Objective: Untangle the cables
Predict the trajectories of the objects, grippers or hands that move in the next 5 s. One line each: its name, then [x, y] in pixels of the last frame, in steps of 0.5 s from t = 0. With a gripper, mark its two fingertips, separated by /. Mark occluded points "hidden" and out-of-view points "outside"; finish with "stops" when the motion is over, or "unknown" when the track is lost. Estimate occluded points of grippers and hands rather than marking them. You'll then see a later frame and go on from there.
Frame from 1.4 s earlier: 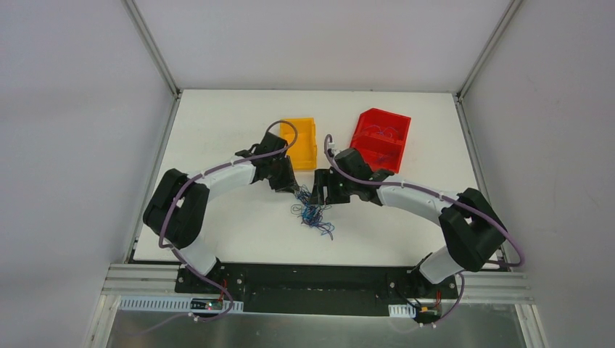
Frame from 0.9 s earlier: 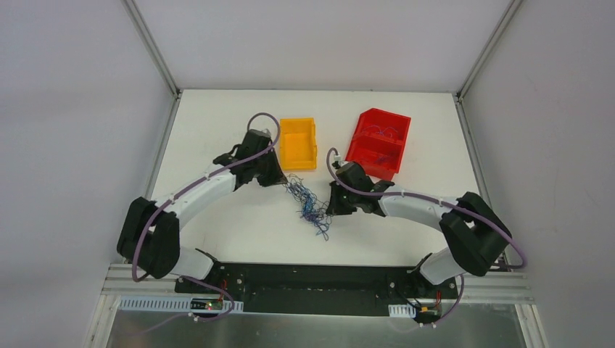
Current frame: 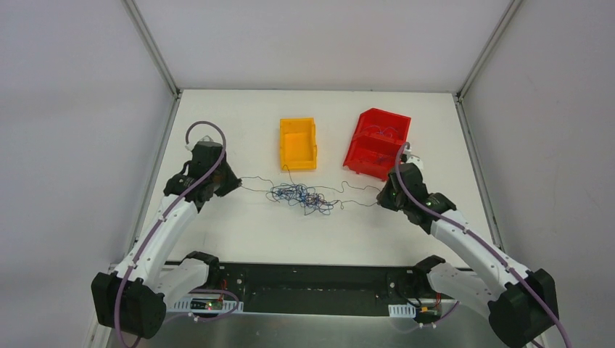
tangled blue cable bundle: [299, 197] [298, 196] [296, 196] [295, 195] [291, 196] [286, 197] [280, 196] [273, 195] [270, 195] stops
thin black cable: [315, 191] [311, 192] [307, 193] [303, 193] [302, 193] [301, 192] [304, 192] [308, 191] [295, 190] stops
thin purple cable: [306, 199] [303, 199] [301, 198] [299, 198] [295, 198] [290, 199] [284, 198] [278, 196] [276, 195] stops
robot's left gripper: [239, 182]/[239, 182] [234, 181]/[234, 181] [270, 171]/[271, 171] [274, 161]/[274, 161] [269, 168]/[269, 168] [263, 174]/[263, 174] [244, 177]/[245, 176] [221, 179]/[222, 179] [228, 181]/[240, 176] [244, 191]/[269, 183] [244, 200]/[264, 189]
robot's right gripper: [379, 197]/[379, 197] [374, 198]/[382, 200] [336, 201]/[348, 201] [317, 178]/[334, 179] [308, 190]/[321, 190] [319, 190]/[319, 190] [373, 174]/[373, 174] [419, 178]/[419, 178] [386, 182]/[390, 184] [330, 188]/[353, 189] [302, 165]/[319, 178]

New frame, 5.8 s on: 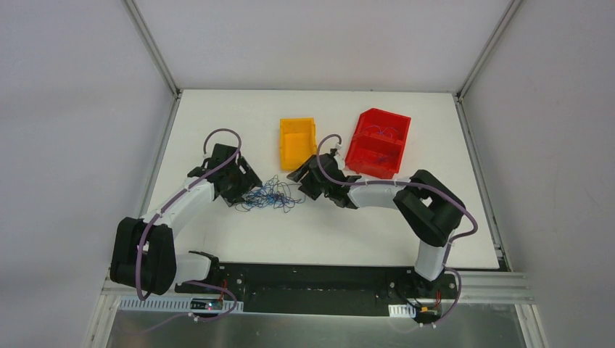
tangled blue cable bundle: [266, 197] [265, 197] [259, 199] [244, 201] [233, 201] [228, 203] stops
thin black cable: [291, 189] [294, 186] [316, 185] [353, 177] [366, 180] [380, 190] [393, 182] [353, 144] [324, 103] [308, 79] [301, 89]
thin purple cable: [272, 197] [271, 198] [264, 200] [248, 201] [237, 201] [231, 204] stops
robot's left gripper: [245, 198]/[262, 185] [247, 200]/[252, 196] [242, 194]/[242, 194] [217, 199]/[217, 199] [211, 201]/[211, 200] [202, 204]/[204, 201] [204, 197]/[221, 182] [219, 188]/[240, 169] [220, 187]/[241, 167] [228, 185]/[248, 168] [228, 185]/[248, 167]
robot's right gripper: [289, 176]/[299, 186] [305, 175]/[305, 175] [378, 161]/[378, 161] [430, 156]/[430, 156] [462, 160]/[462, 160] [466, 163]/[466, 163] [416, 156]/[416, 156] [367, 105]/[367, 105] [341, 47]/[341, 47] [326, 6]/[326, 6] [312, 23]/[312, 23]

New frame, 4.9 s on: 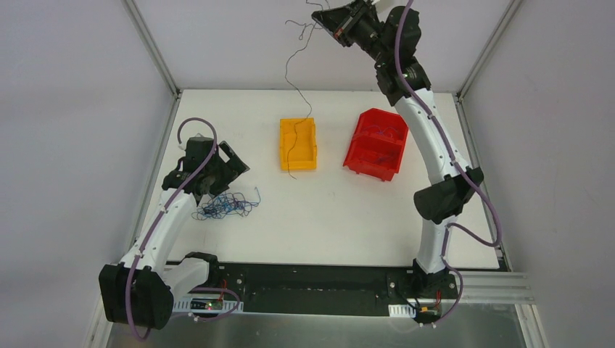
thin black cable: [300, 84] [299, 104] [296, 123] [301, 140] [303, 148] [305, 153] [304, 150] [302, 145] [302, 145] stops
robot's right gripper: [315, 14]/[315, 14] [306, 43]/[306, 43] [303, 85]/[303, 85] [309, 126]/[309, 126] [307, 143]/[307, 143] [316, 151]/[316, 151] [315, 139]/[316, 139] [308, 121]/[308, 121] [306, 135]/[306, 135] [301, 131]/[310, 130] [306, 121]/[327, 118]

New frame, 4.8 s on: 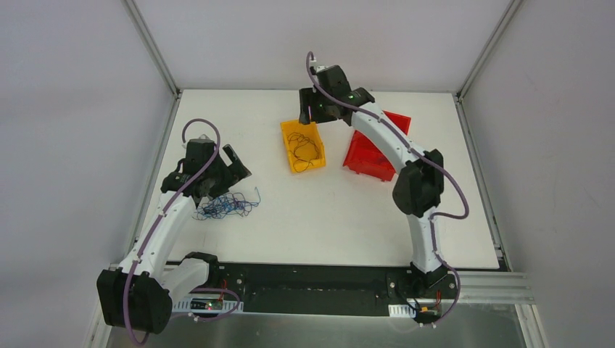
tangled blue cable bundle: [226, 205] [226, 205] [229, 203] [269, 197] [308, 194] [313, 194] [310, 191] [297, 191] [273, 198] [260, 205] [253, 209]
thin purple cable: [229, 205] [229, 205] [232, 203] [272, 197] [310, 194] [316, 194] [317, 191] [324, 188] [328, 189] [327, 197] [325, 204]
robot's left gripper: [228, 188]/[250, 172] [222, 195]/[246, 178] [227, 206]/[238, 196] [272, 197]/[273, 197] [297, 191]/[298, 191] [307, 192]/[307, 192] [304, 190]/[304, 190] [274, 190]/[274, 190] [244, 191]/[244, 190] [221, 196]/[231, 189] [218, 199]/[240, 187]
robot's right gripper: [301, 121]/[317, 118] [317, 141]/[342, 138] [334, 165]/[359, 163] [337, 174]/[362, 172] [324, 187]/[341, 184] [320, 186]/[329, 185] [320, 190]/[320, 190] [365, 182]/[365, 182] [385, 182]/[385, 182] [396, 182]/[396, 182] [375, 181]/[388, 186]

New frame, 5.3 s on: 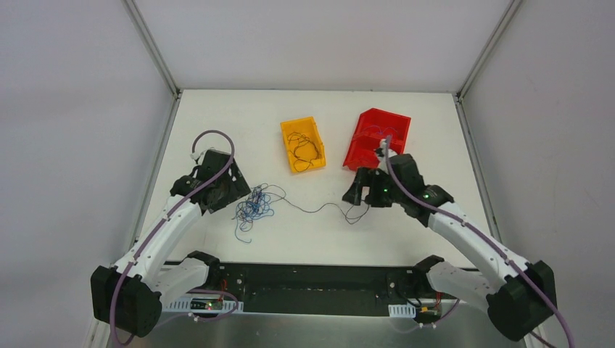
tangled blue cable bundle: [253, 209] [253, 209] [253, 209] [254, 208] [263, 205] [286, 198] stops
thin purple cable: [322, 207] [322, 207] [322, 207] [324, 202] [338, 197] [373, 199] [377, 202] [381, 207] [382, 209] [379, 207] [376, 205]
robot's left gripper: [225, 202]/[246, 191] [235, 205]/[253, 196] [234, 205]/[252, 197] [235, 206]/[252, 199] [250, 212]/[250, 212] [249, 210]/[249, 210] [250, 202]/[251, 201] stops
robot's right gripper: [343, 198]/[364, 199] [298, 207]/[313, 197] [294, 209]/[304, 200] [306, 211]/[306, 211] [326, 176]/[326, 176] [372, 164]/[372, 164] [377, 183]/[377, 183] [375, 198]/[401, 211] [393, 204]/[415, 224] [381, 201]/[398, 222] [373, 196]/[396, 212]

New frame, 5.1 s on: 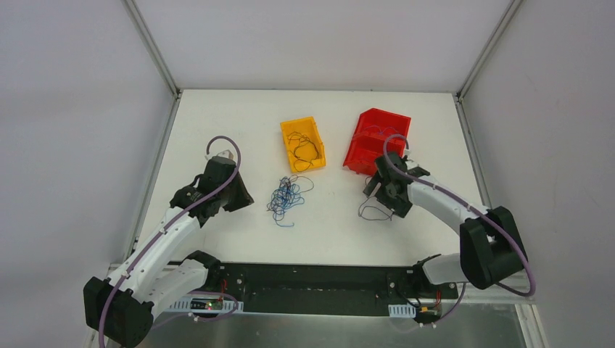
thin purple cable: [376, 205] [370, 204] [363, 201] [354, 182] [355, 150] [368, 141] [378, 153] [379, 157] [381, 159] stops
robot's right gripper: [370, 196]/[394, 211] [364, 198]/[388, 211] [373, 201]/[373, 201] [360, 166]/[360, 166] [367, 114]/[367, 114] [388, 114]/[388, 114] [391, 145]/[391, 145] [378, 156]/[378, 156] [381, 165]/[381, 165] [387, 147]/[388, 157] [389, 141]/[392, 159]

